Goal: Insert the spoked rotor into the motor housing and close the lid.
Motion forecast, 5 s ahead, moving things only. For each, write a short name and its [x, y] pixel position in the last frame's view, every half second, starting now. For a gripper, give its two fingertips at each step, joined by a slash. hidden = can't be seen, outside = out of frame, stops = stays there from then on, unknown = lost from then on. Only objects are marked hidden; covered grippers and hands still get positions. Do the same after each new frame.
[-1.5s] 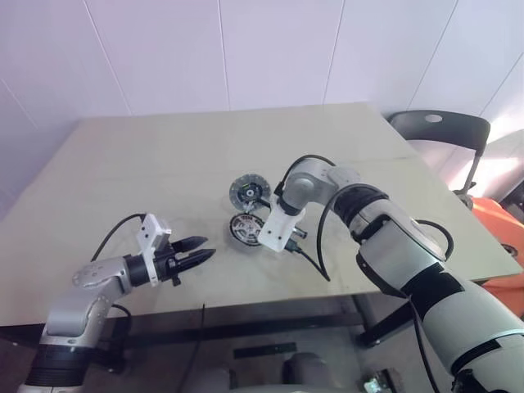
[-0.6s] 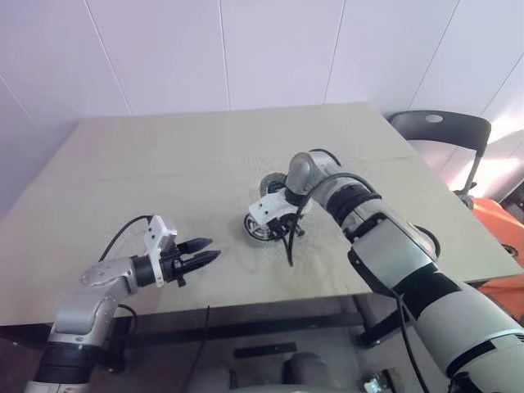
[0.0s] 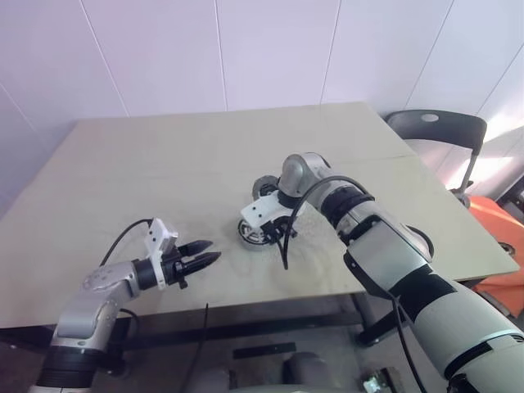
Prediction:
round motor housing with spoked rotor: [256, 232] [256, 231] [256, 230] [256, 230] [256, 230] [252, 228] [263, 228] [272, 232] [258, 237] [250, 239] [251, 240]
round grey motor lid: [269, 192] [270, 192] [271, 192] [271, 192] [270, 192] [270, 193] [285, 197] hidden [282, 219] stops
right gripper: [267, 209]/[272, 210] [268, 207]/[273, 210] [269, 205]/[273, 210] [269, 204]/[273, 208] [268, 203]/[272, 207] [265, 196]/[270, 205] [276, 198]/[282, 209] [286, 209]/[294, 216] [279, 222]/[288, 226] [273, 227]/[282, 230] [272, 227]/[282, 230]

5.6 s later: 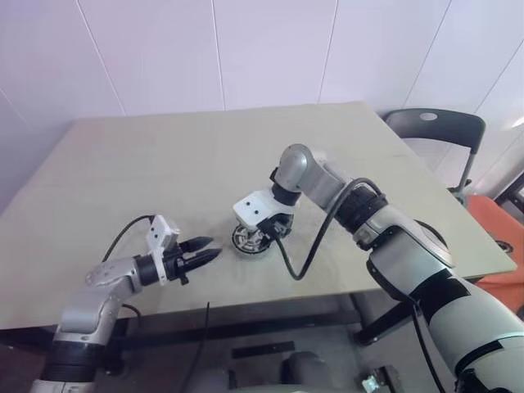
round grey motor lid: [283, 219] [285, 218] [287, 217] [283, 218] [273, 221] [264, 223] [258, 230] [256, 234] stops
left gripper: [214, 239]/[222, 250] [209, 231]/[217, 242] [205, 223]/[212, 233] [204, 222]/[211, 232] [206, 227]/[214, 238] [208, 232]/[215, 243] [207, 232]/[214, 244] stops
right gripper: [274, 223]/[283, 228] [291, 217]/[297, 221] [308, 211]/[310, 214] [303, 212]/[304, 215] [287, 217]/[287, 219] [273, 220]/[273, 223] [259, 222]/[260, 225] [255, 225]/[256, 228] [249, 225]/[250, 228] stops

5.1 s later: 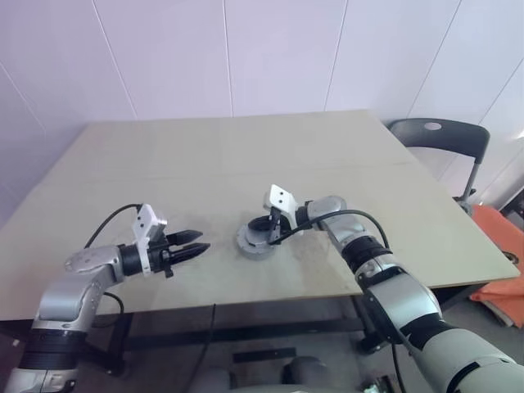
right gripper: [248, 223]/[249, 226] [249, 218]/[250, 220] [251, 210]/[251, 213] [258, 215]/[256, 227] [258, 217]/[253, 242] [250, 222]/[245, 247] [249, 220]/[243, 252] [246, 219]/[237, 246] [242, 211]/[232, 241] [252, 217]/[243, 246] [254, 218]/[245, 246]

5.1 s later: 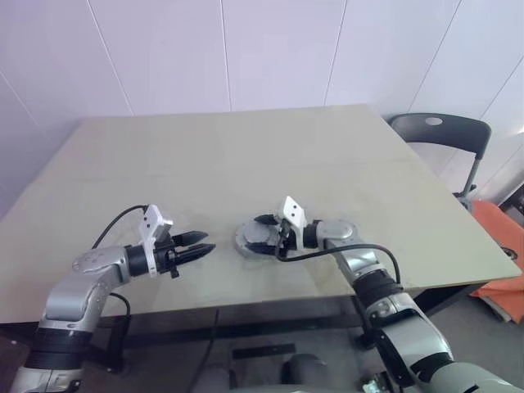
left gripper: [208, 234]/[216, 246] [208, 234]/[215, 246] [212, 221]/[219, 233] [223, 223]/[229, 231] [234, 224]/[238, 230] [244, 226]/[246, 229] [249, 227]/[250, 230] [251, 230]/[252, 232] [252, 232]/[253, 235] stops
right gripper: [254, 219]/[246, 246] [253, 219]/[245, 244] [253, 220]/[245, 244] [251, 220]/[244, 244] [250, 220]/[243, 244] [250, 220]/[243, 244] [251, 221]/[244, 245] [252, 221]/[244, 245] [255, 219]/[246, 245] [263, 219]/[255, 239] [279, 219]/[280, 221]

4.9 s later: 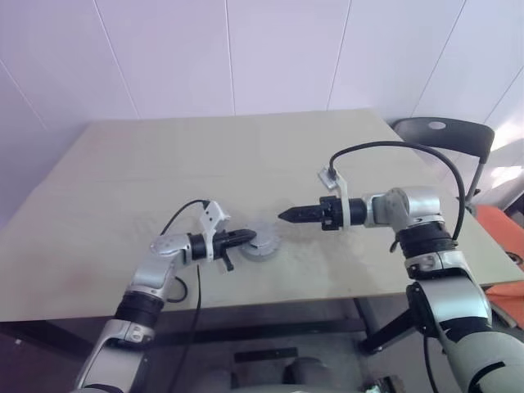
round motor housing with spoked rotor: [260, 242] [260, 242] [257, 242] [257, 242] [257, 242] [255, 240] [251, 238] [247, 235] [246, 234] [246, 219] [240, 192]
round grey motor lid: [260, 239] [260, 238] [257, 237] [257, 237] [257, 237] [255, 235] [251, 233] [246, 231] [246, 229] [245, 213] [239, 186]
left gripper: [255, 232]/[257, 234] [255, 231]/[256, 233] [237, 242]/[239, 244] [238, 240]/[240, 242] [238, 240]/[240, 242] [229, 234]/[230, 237] [213, 225]/[215, 227] [197, 216]/[199, 217] [184, 214]/[186, 216] [187, 218]/[188, 220] [187, 210]/[187, 214]
right gripper: [278, 215]/[279, 217] [282, 234]/[284, 237] [278, 237]/[280, 239] [273, 236]/[277, 239] [257, 235]/[266, 240] [252, 232]/[261, 239] [250, 227]/[257, 237] [248, 221]/[253, 235] [247, 218]/[251, 233] [249, 203]/[251, 219] [245, 176]/[246, 194]

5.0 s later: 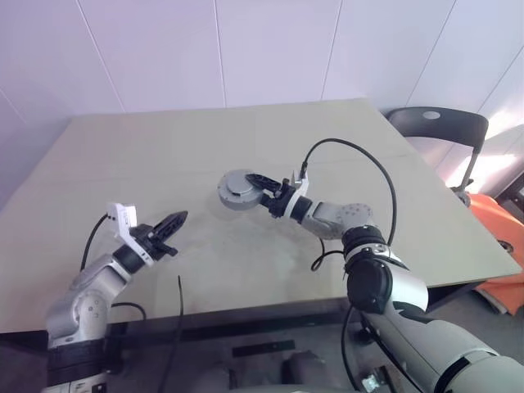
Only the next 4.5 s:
left gripper: [187, 210]/[187, 214] [196, 203]/[196, 207] [200, 194]/[202, 197] [199, 192]/[208, 194] [211, 186]/[210, 204] [228, 182]/[226, 203] [238, 179]/[232, 202] stops

